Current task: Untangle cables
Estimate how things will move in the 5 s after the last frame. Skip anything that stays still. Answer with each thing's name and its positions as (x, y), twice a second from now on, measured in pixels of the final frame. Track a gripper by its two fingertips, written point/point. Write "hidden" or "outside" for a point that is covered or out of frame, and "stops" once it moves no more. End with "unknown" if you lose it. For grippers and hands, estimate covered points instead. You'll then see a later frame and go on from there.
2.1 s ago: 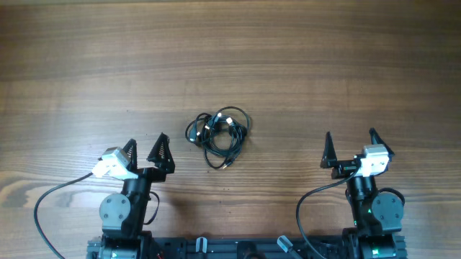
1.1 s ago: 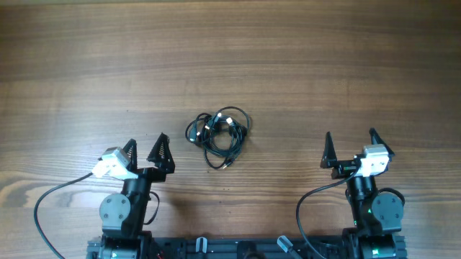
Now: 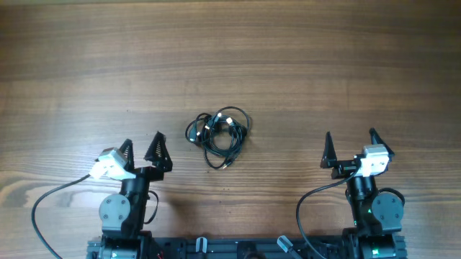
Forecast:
robot's left gripper: (129, 140)/(158, 133) (106, 128)/(141, 130) (101, 113)/(145, 100) (167, 113)/(167, 113) (190, 109)/(222, 104) (210, 124)/(241, 122) (208, 126)/(240, 123) (208, 125)/(241, 122) (211, 125)/(239, 123) stops

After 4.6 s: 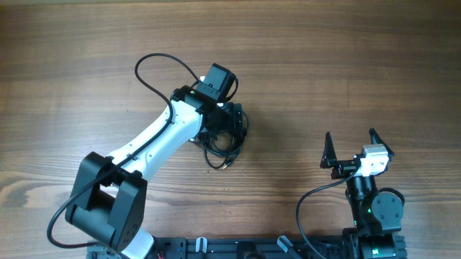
tangled black cables: (219, 136) (220, 137) (215, 129) (207, 115) (203, 110) (205, 116) (207, 122) stops
robot's left gripper: (211, 125)/(239, 123) (213, 125)/(237, 123) (229, 131)/(236, 131) (218, 116)/(219, 116) (208, 109)/(208, 109) (209, 116)/(209, 116) stops
robot's right gripper: (329, 133)/(369, 130) (329, 133)/(369, 130) (329, 133)/(369, 130) (329, 133)/(369, 130) (329, 133)/(369, 130) (329, 133)/(369, 130) (329, 133)/(369, 130) (328, 133)/(369, 130) (317, 147)/(352, 143) (311, 163)/(344, 160) (310, 162)/(343, 159)

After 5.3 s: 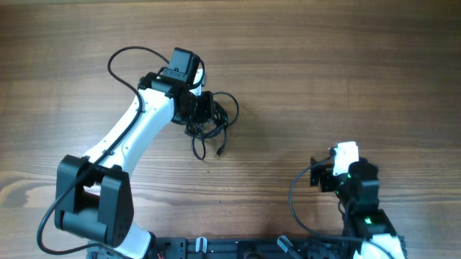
robot's left gripper: (209, 116)/(209, 116) (208, 116)/(209, 116) (208, 116)/(209, 116) (208, 116)/(209, 116) (209, 113)/(209, 113) (212, 115)/(213, 115) (221, 119)/(221, 119) stops
robot's right gripper: (312, 158)/(346, 154) (324, 135)/(364, 131) (327, 134)/(367, 130) (327, 134)/(367, 130) (317, 138)/(354, 129) (296, 104)/(324, 90) (249, 107)/(257, 104) (228, 116)/(238, 113) (232, 119)/(237, 118) (233, 120)/(237, 120) (233, 125)/(234, 125)

